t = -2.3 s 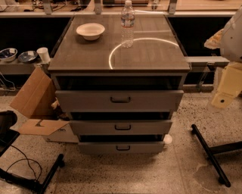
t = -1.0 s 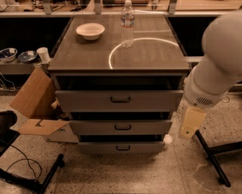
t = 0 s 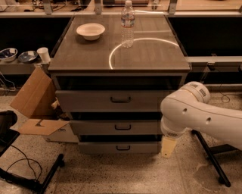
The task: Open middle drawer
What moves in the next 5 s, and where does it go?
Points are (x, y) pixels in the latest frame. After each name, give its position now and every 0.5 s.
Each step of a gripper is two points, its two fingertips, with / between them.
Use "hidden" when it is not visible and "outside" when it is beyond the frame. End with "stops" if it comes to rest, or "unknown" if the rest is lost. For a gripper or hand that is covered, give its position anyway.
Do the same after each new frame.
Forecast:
gray drawer with black handle: (121, 124) (121, 124) (121, 124) (121, 124) (121, 124) (121, 124) (121, 125) (121, 127) (121, 129) (121, 130) (121, 131)
robot gripper: (166, 156)/(169, 116) (162, 157)/(166, 118) (153, 159)/(157, 126) (147, 155)/(152, 125) (143, 151)/(148, 123) (139, 145)/(145, 122) (140, 139)/(141, 133) (142, 137)/(143, 133) (143, 138)/(144, 134) (144, 140)/(145, 137) (146, 142)/(146, 139)

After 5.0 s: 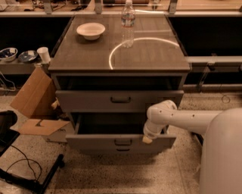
gray drawer with black handle: (121, 131) (121, 134) (121, 136) (121, 137) (121, 138) (121, 138) (121, 138) (121, 141) (121, 144) (121, 145) (121, 147)
robot gripper: (146, 142)/(146, 139) (147, 148)/(148, 144) (148, 151)/(149, 147) (148, 153)/(149, 149) (149, 155)/(150, 150) (148, 161)/(152, 142) (147, 165)/(153, 137) (152, 168)/(155, 155) (154, 169)/(155, 165) (155, 173)/(156, 168) (156, 175)/(157, 171)

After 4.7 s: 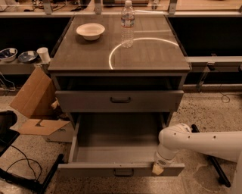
gray drawer with black handle: (121, 146) (121, 147) (121, 149) (121, 150) (121, 150) (121, 151) (121, 151) (121, 153) (121, 154) stops
robot gripper: (156, 174)/(157, 169) (157, 176)/(157, 171) (158, 178)/(158, 174) (158, 181)/(159, 176) (158, 182)/(159, 178) (158, 182)/(159, 178) (157, 183)/(159, 177) (155, 190)/(161, 170) (157, 192)/(163, 170) (159, 192)/(165, 169) (159, 192)/(165, 169)

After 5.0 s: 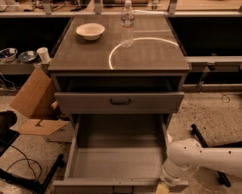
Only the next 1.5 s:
robot gripper: (159, 192)/(165, 169) (159, 192)/(163, 169) (160, 192)/(164, 160) (161, 192)/(166, 152)

